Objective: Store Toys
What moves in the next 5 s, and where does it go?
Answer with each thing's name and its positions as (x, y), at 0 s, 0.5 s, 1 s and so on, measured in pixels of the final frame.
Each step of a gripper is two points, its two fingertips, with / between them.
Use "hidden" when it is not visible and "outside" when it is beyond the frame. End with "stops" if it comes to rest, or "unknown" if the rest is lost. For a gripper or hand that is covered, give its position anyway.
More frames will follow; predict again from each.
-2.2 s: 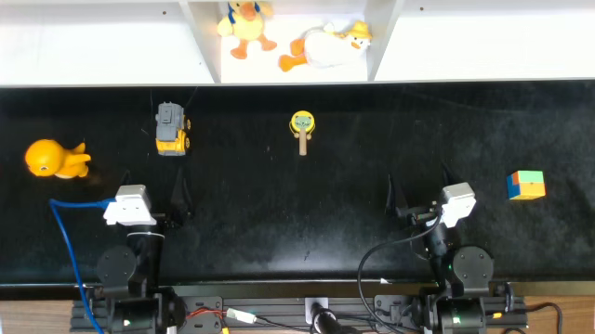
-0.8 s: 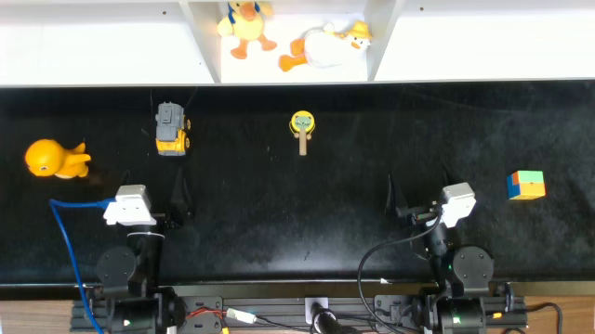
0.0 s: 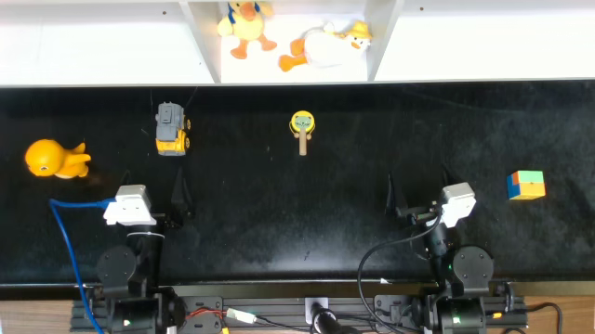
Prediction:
orange dinosaur toy: (56, 159) (56, 159) (56, 159) (56, 159) (56, 159) (56, 159) (56, 159) (56, 159) (56, 159) (54, 159) (56, 133)
robot's left gripper: (130, 173)/(178, 170) (130, 173)/(178, 170) (130, 173)/(178, 170) (120, 174)/(170, 170) (9, 174)/(73, 151) outside outside/(15, 176) (4, 179)/(55, 174) (15, 176)/(59, 173) (31, 164)/(54, 163) (34, 158)/(40, 157)

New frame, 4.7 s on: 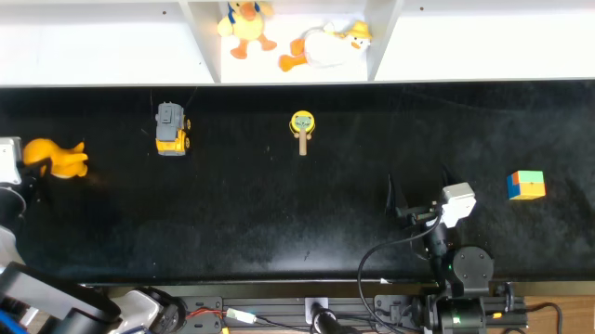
orange dinosaur toy: (53, 159) (58, 116) (64, 73) (63, 41) (59, 34) (60, 36) (57, 38) stops
robot's left gripper: (35, 163)/(47, 162) (29, 137)/(34, 137) (30, 58)/(35, 58) (47, 48)/(52, 48) (55, 37)/(59, 37) (43, 38)/(47, 38) (43, 42)/(46, 42) (26, 44)/(60, 38) (14, 40)/(65, 32) (13, 61)/(66, 51) (48, 97)/(100, 89)

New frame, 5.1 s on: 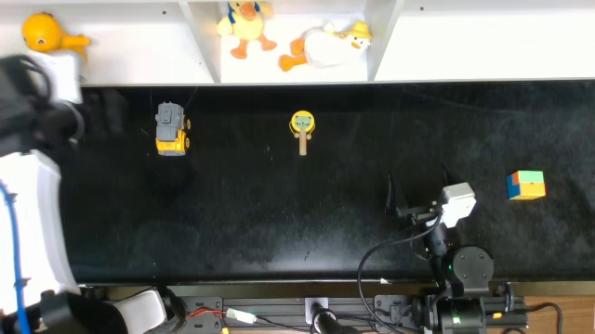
grey and yellow toy truck: (172, 129) (172, 129) (172, 129) (172, 129) (172, 128) (162, 117) (161, 71) (160, 55) (161, 47) (163, 42) (164, 40)
robot's left gripper: (76, 111)/(125, 105) (139, 137)/(183, 137) (150, 138)/(193, 139) (160, 142)/(187, 141) (160, 140)/(185, 139) (148, 127)/(176, 125) (150, 82)/(179, 82) (147, 64)/(176, 64) (149, 55)/(178, 57) (150, 51)/(178, 53) (141, 53)/(187, 56)

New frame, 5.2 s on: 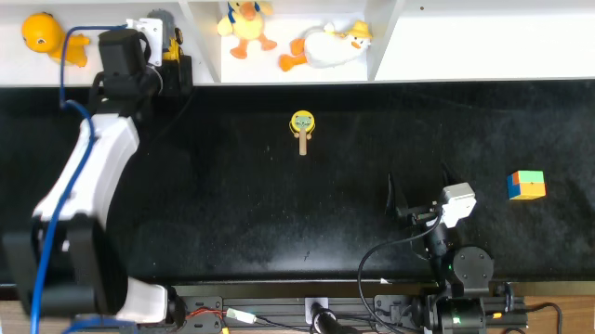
robot's left gripper: (137, 59)/(184, 61) (115, 115)/(169, 116) (124, 187)/(177, 185) (130, 197)/(182, 195) (137, 190)/(187, 190) (140, 171)/(189, 172) stops
robot's right gripper: (391, 174)/(439, 163) (391, 174)/(439, 163) (391, 174)/(439, 163) (391, 174)/(439, 163) (391, 174)/(439, 163) (391, 174)/(439, 163) (391, 174)/(439, 163) (391, 174)/(439, 163) (391, 174)/(439, 163) (382, 179)/(420, 167) (381, 184)/(424, 177)

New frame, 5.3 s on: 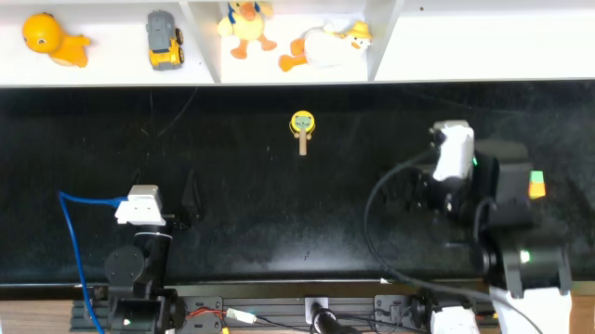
yellow rattle drum: (302, 129) (302, 129) (302, 129) hidden hidden hidden hidden hidden hidden (421, 117) (445, 100)
robot's right gripper: (375, 174)/(421, 167) (331, 174)/(375, 160) (295, 157)/(337, 143) (286, 160)/(327, 151) (291, 160)/(320, 155) (298, 155)/(310, 153) (300, 153)/(306, 152) (303, 153)/(309, 152) (348, 153)/(356, 152) (419, 154)/(426, 155) (438, 126)/(444, 126)

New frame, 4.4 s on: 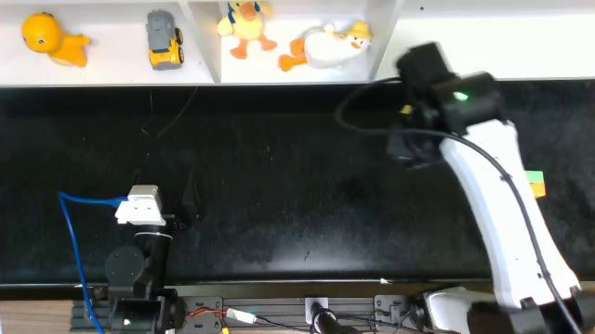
yellow rattle drum: (415, 119) (446, 109) (438, 62) (436, 51) (433, 49) (430, 47) stops
robot's right gripper: (408, 154)/(415, 155) (435, 139)/(442, 140) (433, 95)/(440, 94) (432, 82)/(439, 81) (423, 67)/(429, 67) (408, 64)/(436, 67) (427, 102)/(473, 116) (548, 169)/(567, 222) (558, 179)/(566, 228) (539, 174)/(549, 219) (525, 158)/(538, 201)

